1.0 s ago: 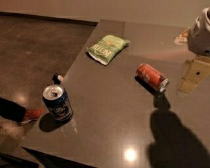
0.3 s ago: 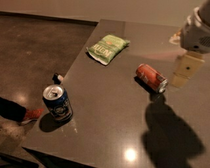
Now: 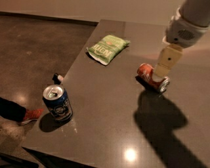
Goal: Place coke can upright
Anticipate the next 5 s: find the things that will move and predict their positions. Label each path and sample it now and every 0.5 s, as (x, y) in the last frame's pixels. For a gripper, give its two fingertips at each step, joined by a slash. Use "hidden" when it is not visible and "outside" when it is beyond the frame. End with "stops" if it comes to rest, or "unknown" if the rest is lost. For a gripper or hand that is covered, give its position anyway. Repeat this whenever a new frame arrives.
red coke can: (153, 78) (153, 78) (152, 78) (152, 78) (153, 77) (153, 75) (155, 67) (156, 61) (157, 56) (157, 54) (157, 56)
robot gripper: (157, 79)/(164, 41) (144, 74)/(159, 44) (137, 75)/(158, 51) (133, 79)/(159, 59) (133, 81)/(154, 66) (138, 74)/(149, 63) (140, 63)/(150, 53) (144, 56)/(152, 46) (147, 51)/(155, 41) (150, 49)/(158, 39) (151, 51)/(160, 41)

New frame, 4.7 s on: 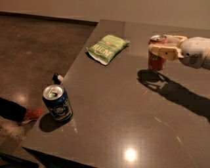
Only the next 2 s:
red coke can: (157, 53) (157, 57) (157, 62) (156, 64) (155, 66)
robot gripper: (150, 48)/(159, 38) (151, 53)/(160, 42) (151, 58)/(161, 46) (148, 66)/(165, 45) (146, 73)/(170, 45)

